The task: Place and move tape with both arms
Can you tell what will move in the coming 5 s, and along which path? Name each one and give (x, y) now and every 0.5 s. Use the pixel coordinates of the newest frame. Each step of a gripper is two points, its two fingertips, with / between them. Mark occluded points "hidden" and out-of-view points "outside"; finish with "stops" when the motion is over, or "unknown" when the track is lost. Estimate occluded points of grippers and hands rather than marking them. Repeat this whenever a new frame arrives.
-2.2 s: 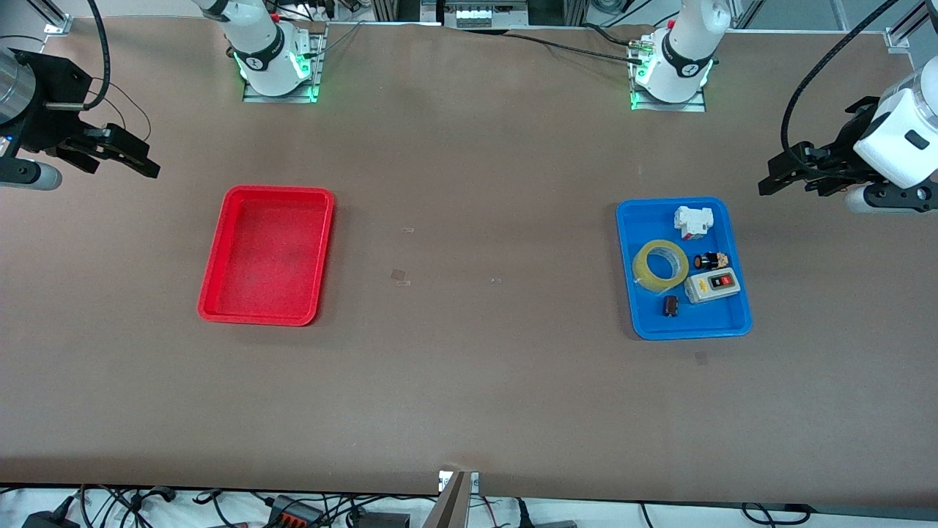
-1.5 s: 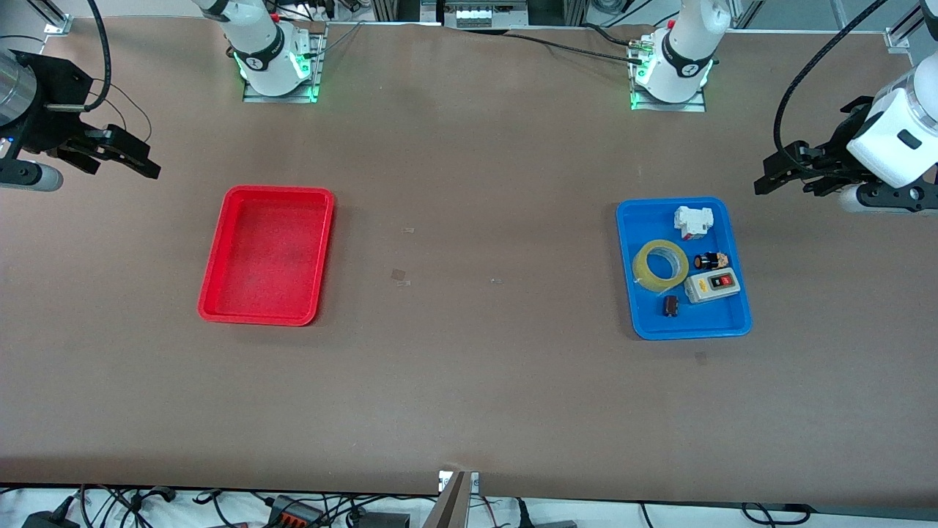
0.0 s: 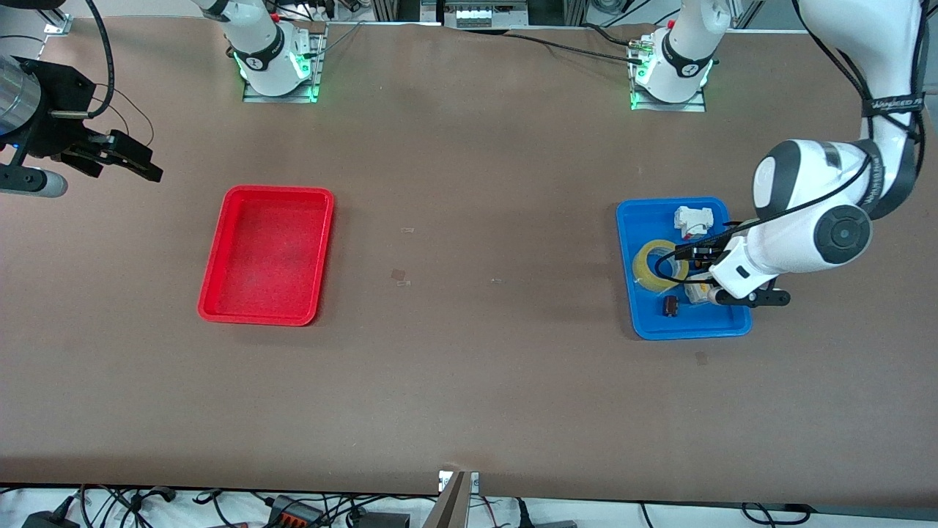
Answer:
yellow tape roll: (660, 265) (660, 265) (660, 265) (660, 265) (657, 264) (654, 261) (662, 262) (608, 250) (528, 230) (472, 226) (460, 233)
robot's left gripper: (681, 255)/(724, 255) (666, 257)/(705, 257) (660, 260)/(698, 260) (654, 259)/(691, 259) (656, 261)/(681, 261) (665, 262)/(676, 262) (676, 263)/(687, 263) (624, 253)/(635, 253) (541, 231)/(553, 231) (482, 227)/(493, 227) (465, 234)/(487, 231)

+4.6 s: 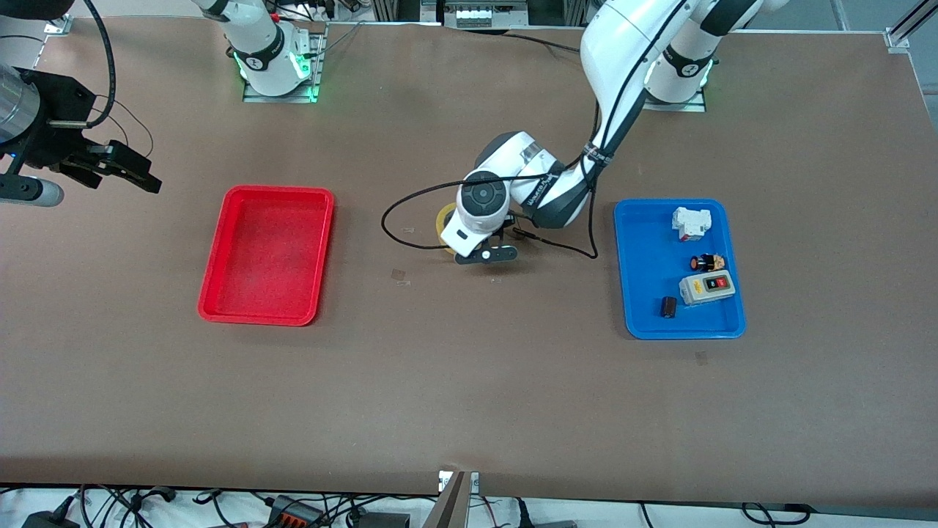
yellow tape roll: (460, 227) (460, 235) (460, 239) (460, 239) (460, 239) (460, 239) (459, 239) (454, 242) (436, 255) (348, 257) (279, 256)
robot's left gripper: (475, 227)/(485, 226) (462, 240)/(493, 236) (511, 250)/(554, 242) (635, 237)/(686, 231) (757, 213)/(813, 211) (779, 221)/(837, 220) (773, 199)/(831, 198) (772, 198)/(830, 197) (768, 197)/(825, 196) (766, 197)/(823, 196) (758, 196)/(815, 196)
robot's right gripper: (91, 178)/(149, 185) (92, 178)/(150, 185) (135, 188)/(193, 190) (285, 211)/(337, 216) (411, 224)/(454, 227) (452, 229)/(490, 228) (455, 236)/(490, 234) (468, 243)/(478, 242) (456, 258)/(465, 258) (357, 269)/(367, 271) (285, 256)/(295, 257)

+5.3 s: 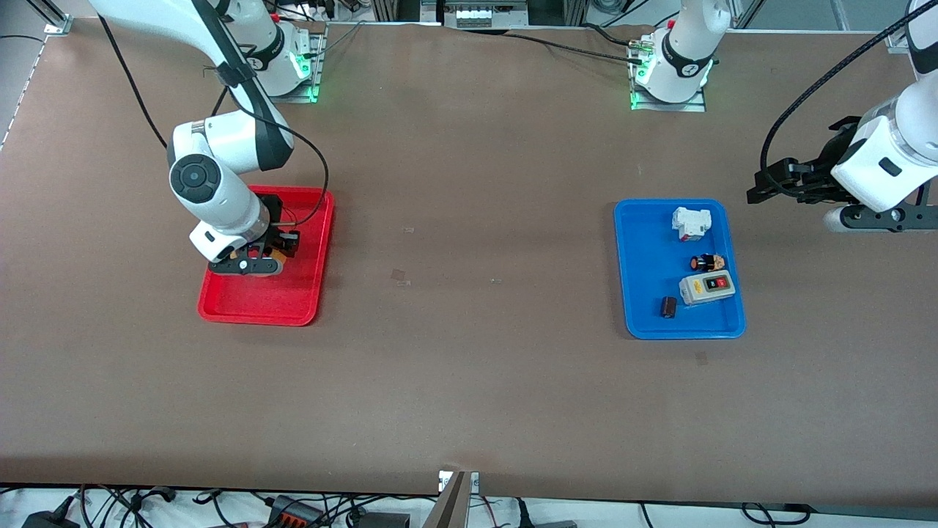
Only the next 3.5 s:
robot's left gripper: (756, 195)/(813, 196) (756, 195)/(813, 196) (756, 195)/(813, 196) (759, 202)/(817, 202) (769, 217)/(828, 217) stops
robot's right gripper: (274, 252)/(283, 252) (275, 253)/(284, 253) (265, 259)/(290, 259) (217, 257)/(261, 259) (134, 218)/(191, 225) (69, 161)/(129, 174) (45, 158)/(106, 172) (58, 156)/(120, 165)

